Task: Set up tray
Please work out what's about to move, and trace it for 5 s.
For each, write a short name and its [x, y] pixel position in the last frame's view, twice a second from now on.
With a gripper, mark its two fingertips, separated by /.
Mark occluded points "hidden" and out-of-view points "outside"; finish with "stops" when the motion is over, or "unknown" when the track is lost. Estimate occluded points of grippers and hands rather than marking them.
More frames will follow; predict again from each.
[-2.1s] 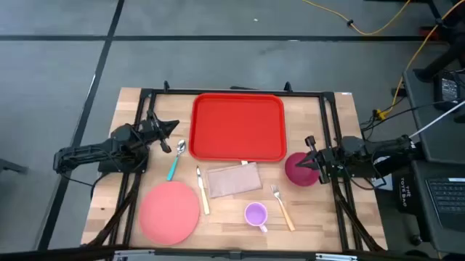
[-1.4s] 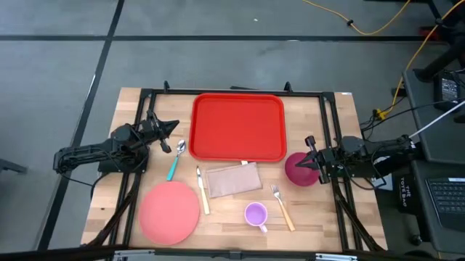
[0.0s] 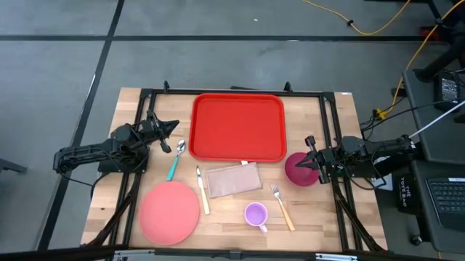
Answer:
robot's left gripper: [179, 121]/[179, 122] [179, 121]/[179, 122] [179, 121]/[179, 122] [179, 121]/[179, 122] [179, 121]/[179, 122] [179, 121]/[179, 122] [180, 124]/[180, 124] [183, 133]/[183, 133] [184, 135]/[184, 136] [190, 134]/[190, 134] [195, 147]/[195, 147]
robot's right gripper: [296, 166]/[296, 166] [296, 166]/[296, 166] [296, 166]/[296, 166] [296, 166]/[296, 166] [296, 166]/[296, 166] [296, 166]/[296, 165] [296, 166]/[296, 165] [295, 153]/[295, 153] [294, 148]/[294, 148] [282, 148]/[282, 147] [269, 162]/[269, 162]

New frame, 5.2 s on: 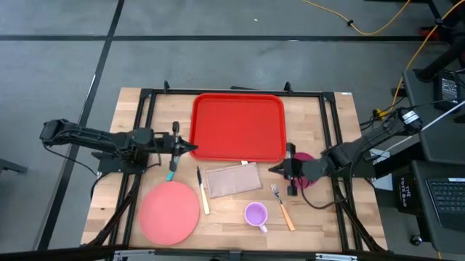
robot's left gripper: [199, 147]/[199, 147] [213, 157]/[213, 157] stops
robot's right gripper: [269, 172]/[269, 171] [274, 184]/[274, 184] [273, 198]/[273, 198] [273, 213]/[273, 213] [270, 231]/[270, 231] [269, 236]/[269, 235] [266, 239]/[270, 233] [262, 237]/[268, 229] [262, 235]/[268, 228] [263, 233]/[268, 226] [261, 229]/[267, 222]

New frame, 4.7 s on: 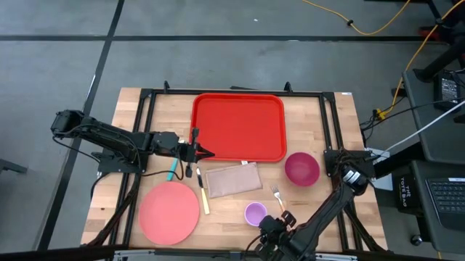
lilac cup: [256, 215] [256, 215] [256, 215] [257, 216] [258, 213] [254, 210] [240, 203] [241, 183] [249, 166] [256, 155] [263, 145]
robot's left gripper: [215, 155]/[215, 155] [215, 155]/[215, 155] [215, 155]/[215, 155] [215, 155]/[215, 155] [215, 157]/[215, 157] [215, 158]/[215, 158] [213, 159]/[213, 159] [206, 157]/[206, 157] [206, 151]/[206, 151] stops
robot's right gripper: [262, 232]/[268, 225] [262, 228]/[268, 221] [264, 227]/[268, 223] [267, 229]/[269, 227] [271, 220]/[273, 218] [266, 218]/[268, 215] [253, 212]/[255, 209] [250, 192]/[252, 190] [259, 177]/[261, 174] [263, 158]/[265, 156] [275, 152]/[276, 149]

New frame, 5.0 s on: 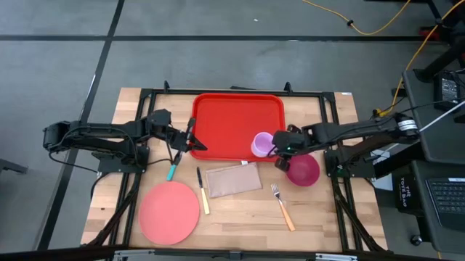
lilac cup: [263, 145] [259, 142] [255, 135] [250, 130] [245, 132] [243, 136] [243, 136] [241, 136] [240, 136] [235, 130] [226, 122]
robot's left gripper: [207, 149]/[207, 149] [211, 136]/[211, 138] [222, 122]/[222, 129] [234, 131]/[232, 137] [239, 136]/[237, 141] [237, 137]/[235, 142] [237, 137]/[235, 143] [235, 141]/[234, 142] [235, 144]/[235, 144] [234, 142]/[234, 143] [225, 141]/[225, 141]
robot's right gripper: [275, 152]/[276, 149] [271, 149]/[272, 147] [267, 140]/[268, 138] [262, 135]/[262, 132] [256, 137]/[257, 135] [256, 141]/[256, 138] [255, 141]/[256, 139] [252, 140]/[252, 137] [252, 141]/[252, 136] [253, 142]/[253, 134] [254, 131]/[253, 124]

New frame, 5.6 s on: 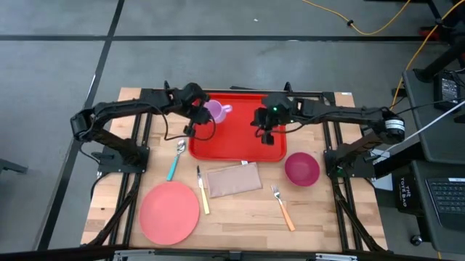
lilac cup: [216, 112] [216, 107] [216, 103] stops
robot's left gripper: [210, 120]/[210, 120] [209, 113]/[209, 113] [212, 104]/[212, 104] [209, 106]/[209, 106] [208, 107]/[208, 107] [210, 108]/[210, 108] [208, 107]/[208, 107] [208, 108]/[208, 108] [211, 106]/[210, 107] [212, 104]/[211, 107] [213, 100]/[211, 105]

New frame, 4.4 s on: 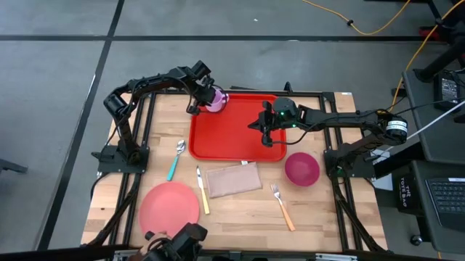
robot's left gripper: [212, 104]/[211, 106] [213, 101]/[211, 105] [215, 97]/[213, 102] [216, 113]/[216, 113] [223, 129]/[223, 129] [221, 140]/[221, 140] [206, 156]/[206, 156] [198, 170]/[198, 170] [198, 167]/[198, 168] [197, 162]/[197, 168] [196, 163]/[197, 171]
robot's right gripper: [248, 127]/[248, 126] [249, 127]/[249, 126] [248, 127]/[249, 126] [249, 128]/[249, 127] [249, 133]/[249, 133] [251, 135]/[251, 135] [250, 143]/[250, 142] stops

